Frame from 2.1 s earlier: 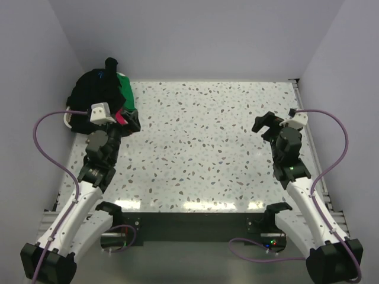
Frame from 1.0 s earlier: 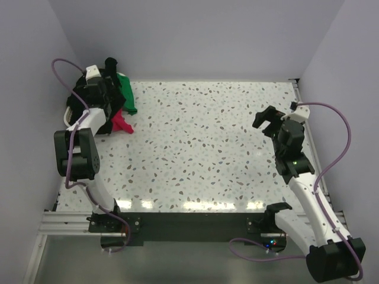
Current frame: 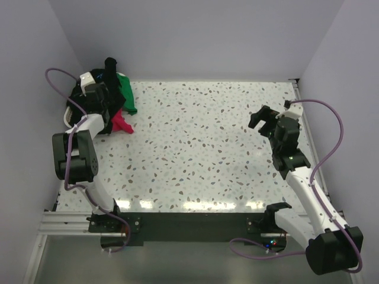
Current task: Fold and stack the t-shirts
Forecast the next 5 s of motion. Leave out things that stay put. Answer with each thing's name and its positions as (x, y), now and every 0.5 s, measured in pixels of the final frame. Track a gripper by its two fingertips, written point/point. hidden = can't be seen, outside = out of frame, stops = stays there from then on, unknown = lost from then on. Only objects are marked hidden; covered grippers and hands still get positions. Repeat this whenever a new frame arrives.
black t-shirt: (98, 95) (98, 95) (111, 99) (146, 109) (174, 125) stops
robot's left gripper: (89, 104)/(104, 97) (100, 98)/(100, 98) (98, 66)/(98, 66) (158, 56)/(158, 56) (158, 89)/(173, 91) (158, 122)/(172, 125) (173, 140)/(185, 143) (177, 149)/(187, 152) (179, 147)/(189, 149) (178, 144)/(187, 145) (182, 140)/(182, 140)
robot's right gripper: (252, 114)/(271, 122) (253, 114)/(272, 122) (251, 115)/(270, 122) (252, 116)/(271, 123) (238, 123)/(254, 128) (222, 134)/(236, 137) (219, 135)/(230, 137) (218, 136)/(228, 138) (219, 137)/(229, 139) (219, 138)/(228, 139) (224, 140)/(224, 140)

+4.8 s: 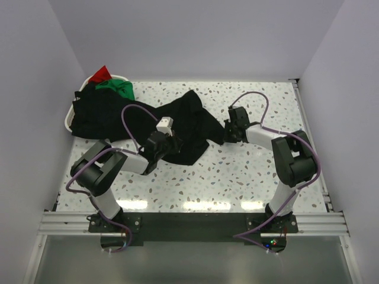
black t-shirt: (174, 126) (177, 128) (176, 127) (175, 127) (175, 127) (174, 127) (173, 127) (167, 115) (184, 102) (212, 97) (213, 97)
robot's left gripper: (183, 141)/(183, 141) (166, 120)/(166, 120) (148, 108)/(148, 108) (140, 113)/(140, 113) (139, 113)/(139, 113) (138, 112)/(138, 112) (137, 112)/(137, 112) (128, 78)/(128, 78) (108, 51)/(108, 51) (125, 34)/(125, 34) (145, 54)/(145, 54)
robot's right gripper: (223, 140)/(224, 140) (229, 132)/(229, 132) (239, 119)/(239, 119) (221, 136)/(231, 137) (218, 140)/(227, 141) (218, 141)/(226, 141) (221, 141)/(221, 141) (254, 92)/(254, 92) (298, 65)/(298, 65) (328, 43)/(328, 43) (288, 46)/(288, 46)

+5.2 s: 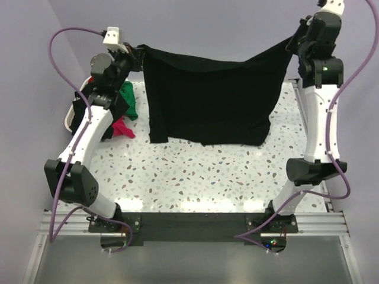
black t-shirt: (214, 97) (226, 85) (230, 111) (225, 103) (228, 84) (230, 121) (197, 146) (187, 148) (187, 148) (192, 146) (200, 143)
robot's left gripper: (144, 48)/(144, 48) (113, 42)/(113, 42) (130, 44)/(130, 44) (138, 54)/(138, 54) (108, 54)/(108, 54) (140, 43)/(140, 43) (143, 84)/(157, 83) (144, 101)/(159, 100) (144, 105)/(159, 104) (143, 107)/(158, 106) (150, 108)/(165, 107)
robot's right gripper: (296, 37)/(296, 37) (366, 25)/(366, 25) (339, 12)/(339, 12) (317, 23)/(317, 23) outside (329, 0)/(329, 0) (261, 64)/(281, 69) (221, 95)/(240, 97) (215, 119)/(233, 122) (221, 116)/(238, 119) (243, 110)/(260, 115)

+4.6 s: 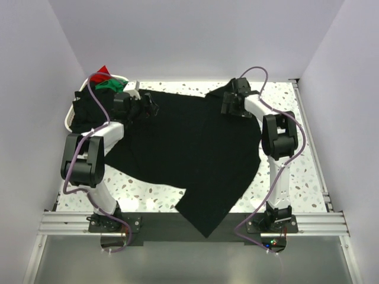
black t-shirt: (193, 145) (203, 142) (208, 140) (207, 136) (209, 130) (219, 131) (225, 133) stops
robot's left gripper: (143, 108)/(158, 107) (153, 109)/(167, 109) (157, 112)/(170, 111) (156, 104)/(169, 102) (158, 98)/(171, 96) (170, 99)/(183, 99) (147, 108)/(162, 108) (135, 136)/(144, 135) (134, 144)/(141, 143) (136, 147)/(138, 146) (139, 145)/(140, 145)
robot's right gripper: (226, 114)/(243, 117) (245, 111)/(262, 115) (239, 120)/(257, 124) (237, 116)/(255, 120) (241, 108)/(258, 112) (254, 107)/(271, 114) (255, 112)/(272, 118) (238, 114)/(256, 118) stops

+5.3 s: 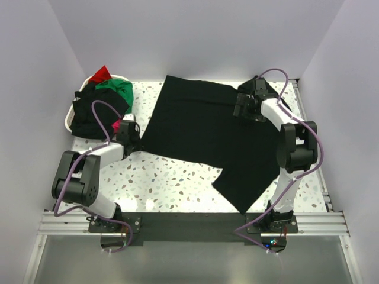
black t-shirt: (225, 133) (225, 133) (225, 133) (225, 133) (225, 133) (225, 131) (222, 125) stops
robot's left gripper: (139, 145)/(139, 145) (136, 145)/(136, 145) (133, 151)/(140, 149) (137, 146)/(141, 146) (141, 146)/(141, 146) (139, 141)/(139, 141) (139, 133)/(139, 133) (141, 127)/(141, 127) (142, 123)/(142, 123) stops
robot's right gripper: (237, 116)/(254, 120) (226, 126)/(244, 128) (227, 127)/(245, 129) (227, 127)/(245, 129) (227, 129)/(245, 131) (226, 129)/(244, 131) (223, 119)/(241, 120) (224, 120)/(242, 121) (211, 160)/(229, 157) (218, 178)/(234, 176) (217, 184)/(229, 183)

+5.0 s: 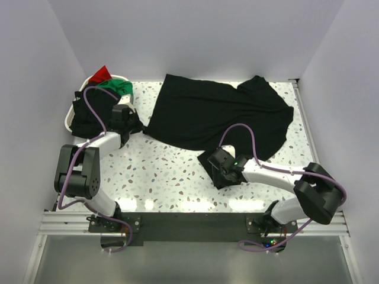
robot's left gripper: (143, 124)/(143, 124) (143, 124)/(143, 124) (142, 124)/(142, 124) (139, 128)/(139, 128) (135, 137)/(135, 137) (136, 139)/(136, 139) (143, 126)/(143, 126) (148, 109)/(148, 109) (151, 98)/(151, 98) (151, 98)/(151, 98) (150, 105)/(155, 103)
robot's right gripper: (217, 184)/(229, 183) (217, 186)/(227, 185) (224, 188)/(224, 188) (233, 199)/(233, 199) (237, 205)/(237, 205) (238, 199)/(238, 199) (239, 163)/(239, 163) (247, 133)/(247, 133) (258, 118)/(258, 118) (260, 111)/(260, 111) (258, 113)/(258, 113)

